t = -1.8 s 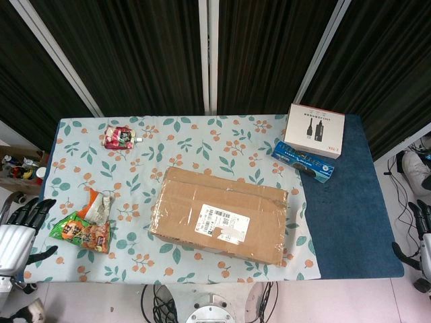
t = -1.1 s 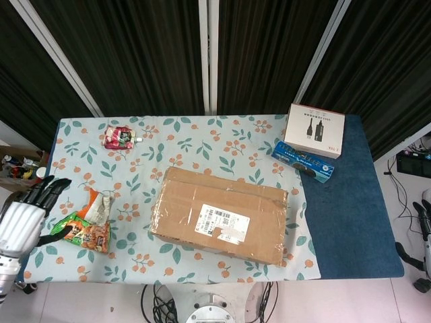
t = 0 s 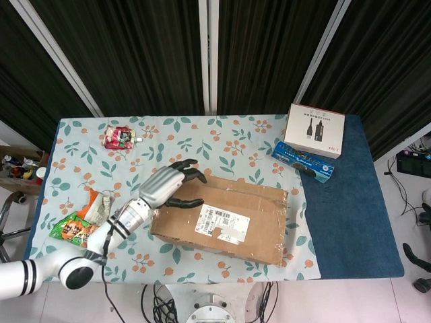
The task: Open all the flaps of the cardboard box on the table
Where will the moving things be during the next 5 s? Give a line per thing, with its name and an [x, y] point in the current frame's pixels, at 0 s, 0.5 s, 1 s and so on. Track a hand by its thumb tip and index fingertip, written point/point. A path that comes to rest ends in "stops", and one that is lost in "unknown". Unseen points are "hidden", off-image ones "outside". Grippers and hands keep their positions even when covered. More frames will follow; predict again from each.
left robot hand: [203, 201]/[206, 182] [206, 203]/[200, 190] [206, 205]/[197, 189] [194, 213]/[184, 193] [158, 233]/[146, 220] [118, 243]/[116, 219] [75, 236]/[66, 192] [58, 239]/[42, 191] [53, 242]/[36, 193] stops
right robot hand: [404, 244]/[419, 216] [406, 244]/[419, 216] [406, 243]/[419, 217] [403, 241]/[419, 207] [393, 238]/[409, 199] [387, 236]/[402, 196] [341, 231]/[341, 188] [285, 238]/[269, 198] [259, 247]/[238, 209] [254, 249]/[234, 212] [256, 242]/[237, 206]

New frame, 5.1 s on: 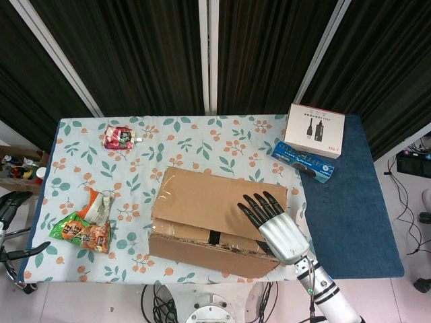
left robot hand: [50, 242]/[32, 193] [49, 242]/[30, 193] [47, 240]/[28, 191] [47, 240]/[27, 191] [46, 240]/[26, 191] [44, 240]/[24, 192] [41, 240]/[23, 193] [38, 241]/[21, 193] [37, 243]/[21, 193] [39, 242]/[22, 193] [46, 242]/[28, 192]
right robot hand: [257, 240]/[238, 204] [271, 217]/[254, 178] [297, 173]/[287, 134] [305, 159]/[299, 119] [274, 192]/[261, 180] [247, 212]/[234, 210] [235, 216]/[222, 215] [229, 218]/[218, 217] [230, 220]/[220, 218] [237, 216]/[226, 214] [258, 216]/[251, 218]

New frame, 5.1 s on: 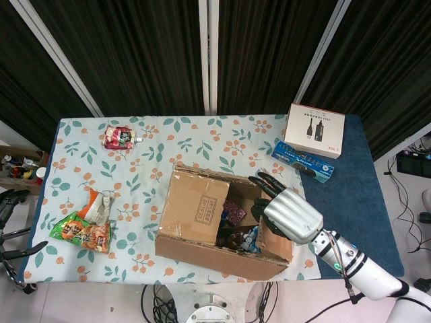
brown cardboard box: [226, 221] [228, 221] [236, 221] [228, 221] [228, 221] [228, 221] [228, 221] [226, 220] [220, 221] [213, 218] [218, 219]
left robot hand: [48, 242]/[30, 192] [59, 242]/[44, 192] [68, 242]/[55, 191] [63, 242]/[48, 192] [51, 244]/[32, 193] [49, 243]/[29, 194] [44, 245]/[25, 194] [39, 247]/[23, 194] [36, 248]/[21, 193] [32, 248]/[20, 194] [35, 247]/[21, 194]
right robot hand: [263, 216]/[257, 219] [297, 230]/[291, 234] [355, 243]/[341, 243] [328, 223]/[296, 190] [265, 216]/[232, 182] [231, 212]/[201, 183] [214, 206]/[184, 175] [198, 191]/[167, 157] [152, 171]/[123, 137] [148, 168]/[121, 135] [169, 163]/[140, 124]

